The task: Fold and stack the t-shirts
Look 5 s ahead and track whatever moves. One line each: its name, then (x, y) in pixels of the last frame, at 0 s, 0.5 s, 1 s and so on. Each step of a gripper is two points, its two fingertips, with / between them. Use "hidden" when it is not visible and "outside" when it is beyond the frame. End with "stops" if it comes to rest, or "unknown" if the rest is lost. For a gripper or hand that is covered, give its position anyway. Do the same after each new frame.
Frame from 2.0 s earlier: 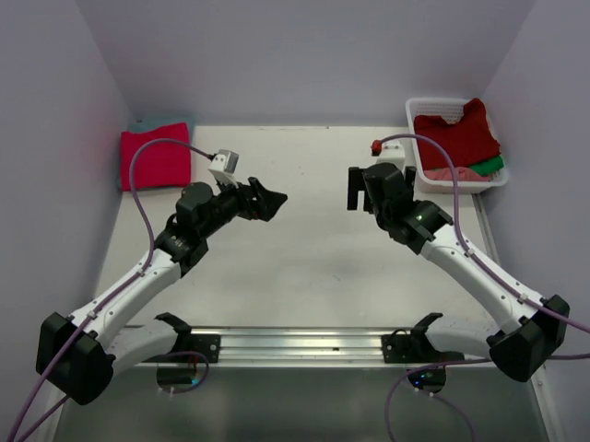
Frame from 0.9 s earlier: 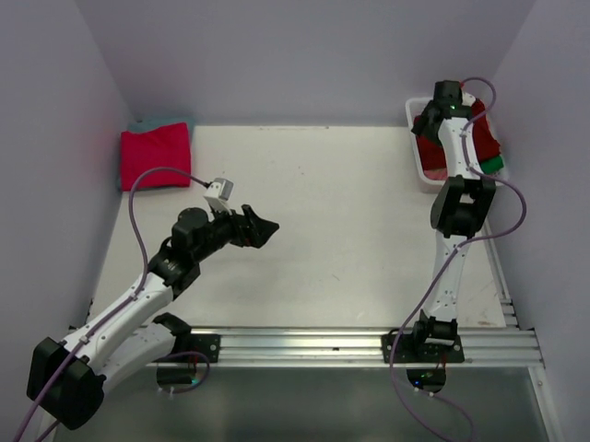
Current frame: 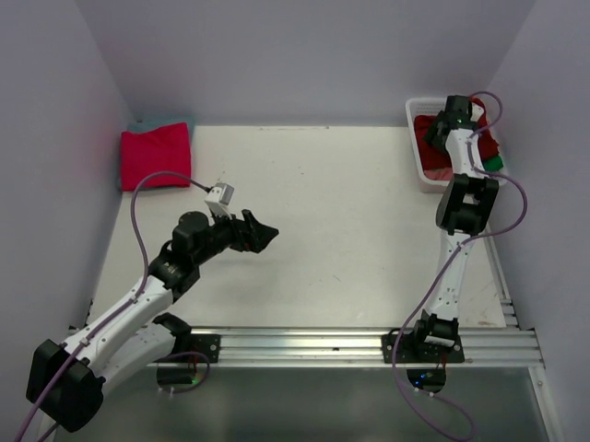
dark red t-shirt: (455, 139) (453, 137) (449, 139) (423, 131) (361, 145) (289, 235) (277, 250) (279, 247) (283, 247) (290, 243) (290, 241)
robot's left gripper: (254, 225)/(277, 230) (259, 232)/(281, 235) (259, 232)/(281, 235) (259, 233)/(281, 236) (255, 228)/(277, 232) (233, 218)/(257, 219) (235, 224)/(260, 223) (231, 249)/(259, 242) (236, 269)/(262, 259) (249, 284)/(270, 271) (258, 273)/(275, 259)
robot's right gripper: (433, 144)/(456, 158) (441, 149)/(445, 151) (437, 151)/(437, 151) (430, 120)/(430, 120) (358, 124)/(358, 124) (293, 224)/(293, 224) (282, 249)/(282, 249) (285, 245)/(285, 245) (290, 245)/(290, 245) (298, 238)/(298, 238) (295, 238)/(295, 238)

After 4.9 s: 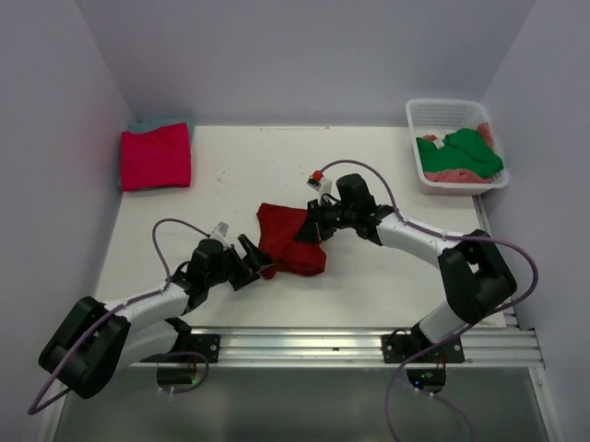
dark red t-shirt: (290, 241) (290, 241) (270, 240) (263, 215) (274, 192) (279, 192) (278, 188) (282, 181) (283, 179) (281, 185) (279, 230)
robot's left gripper: (258, 274)/(275, 260) (265, 262)/(265, 262) (255, 209)/(255, 209) (258, 174)/(258, 174) (266, 116)/(266, 116) (286, 122)/(286, 122) (282, 121)/(282, 121) (270, 118)/(270, 118) (249, 120)/(249, 120) (237, 122)/(237, 122) (213, 185)/(213, 185)
robot's right gripper: (295, 238)/(295, 238) (297, 243)/(297, 243) (299, 237)/(315, 230) (293, 242)/(310, 231) (292, 264)/(304, 248) (269, 265)/(279, 253) (248, 231)/(267, 224) (285, 221)/(309, 217) (320, 222)/(320, 222) (328, 224)/(328, 224) (376, 201)/(376, 201)

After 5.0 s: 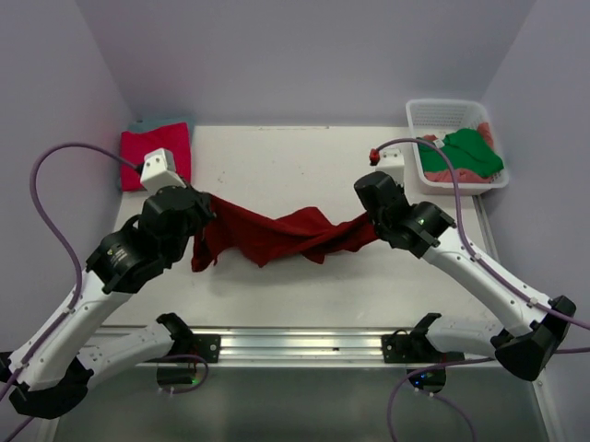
dark red t-shirt: (278, 234) (275, 250) (270, 245) (264, 232) stops
robot's left gripper: (206, 194)/(206, 194) (209, 239)/(209, 239) (206, 202)/(206, 202) (209, 183)/(209, 183) (199, 170)/(226, 157) (193, 236)/(224, 224) (196, 268)/(226, 256) (197, 270)/(226, 259) (200, 265)/(227, 254) (204, 263)/(230, 255) (211, 260)/(232, 253)
robot's right gripper: (383, 202)/(383, 202) (390, 191)/(390, 191) (376, 201)/(376, 201) (371, 207)/(371, 207) (367, 212)/(367, 212) (366, 213)/(366, 213) (365, 213)/(365, 213) (365, 214)/(365, 214) stops

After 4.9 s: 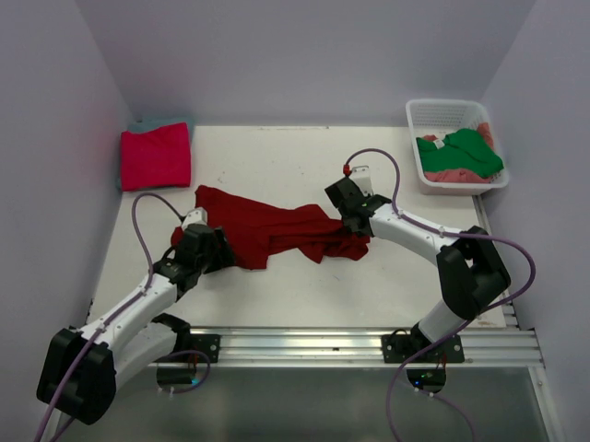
robot's left gripper: (211, 260)/(232, 253) (211, 261)/(232, 255) (215, 259)/(229, 255) (219, 259)/(219, 259) (220, 249)/(220, 249) (218, 233)/(218, 233) (214, 216)/(214, 216) (210, 207)/(210, 207) stops
robot's right gripper: (366, 218)/(366, 218) (366, 218)/(366, 218) (366, 218)/(366, 218) (366, 218)/(366, 218) (365, 219)/(365, 219) (351, 222)/(373, 221) (349, 221)/(379, 221) (356, 223)/(386, 228) (360, 228)/(381, 232) (354, 234)/(370, 237) (354, 240)/(366, 242)

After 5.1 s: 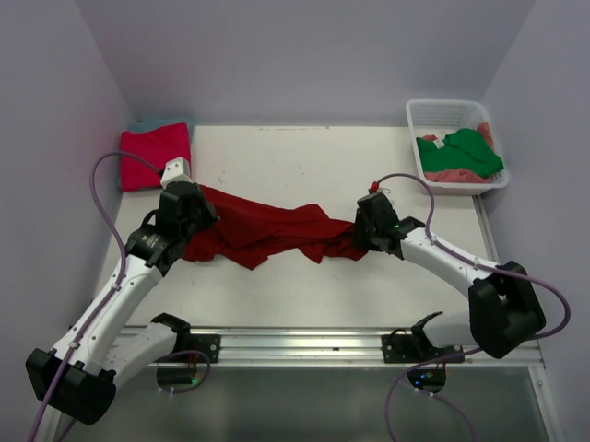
dark red t-shirt: (265, 229) (265, 229) (265, 229) (265, 229) (265, 229) (266, 229) (269, 219) (279, 209) (294, 201) (302, 170) (289, 134)
robot's left gripper: (213, 207)/(213, 207) (214, 209)/(214, 209) (215, 209)/(215, 209) (217, 208)/(217, 208) (218, 208)/(218, 208) (216, 208)/(216, 208) (197, 167)/(197, 167) (175, 113)/(175, 113) (171, 85)/(171, 85) (225, 46)/(225, 46) (173, 49)/(173, 49)
robot's right gripper: (354, 240)/(365, 242) (356, 241)/(360, 242) (359, 242)/(363, 243) (358, 241)/(369, 242) (360, 242)/(365, 243) (367, 241)/(367, 241) (390, 193)/(390, 193) (416, 144)/(416, 144) (452, 118)/(452, 118) (406, 87)/(406, 87) (410, 88)/(410, 88)

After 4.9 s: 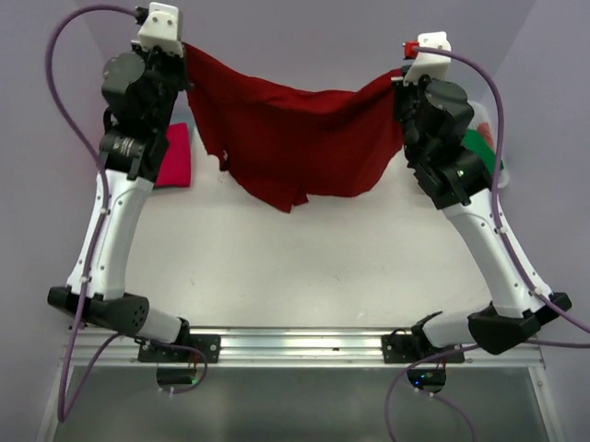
dark red t-shirt: (294, 134) (277, 155) (305, 208) (296, 165) (285, 203) (289, 255) (296, 238) (298, 212) stops
robot's left gripper: (180, 43)/(180, 43) (69, 66)/(69, 66) (190, 37)/(190, 37) (175, 58)/(175, 58) (34, 155)/(34, 155) (198, 88)/(198, 88) (216, 147)/(216, 147) (216, 127)/(216, 127) (197, 115)/(227, 112) (227, 141)/(250, 140) (254, 215)/(254, 215)
robot's right gripper: (411, 78)/(411, 78) (470, 98)/(470, 98) (395, 80)/(395, 80) (422, 96)/(422, 96) (523, 147)/(523, 147) (391, 127)/(391, 127) (377, 164)/(377, 164) (374, 145)/(374, 145) (355, 119)/(383, 120) (369, 137)/(394, 138) (387, 191)/(387, 191)

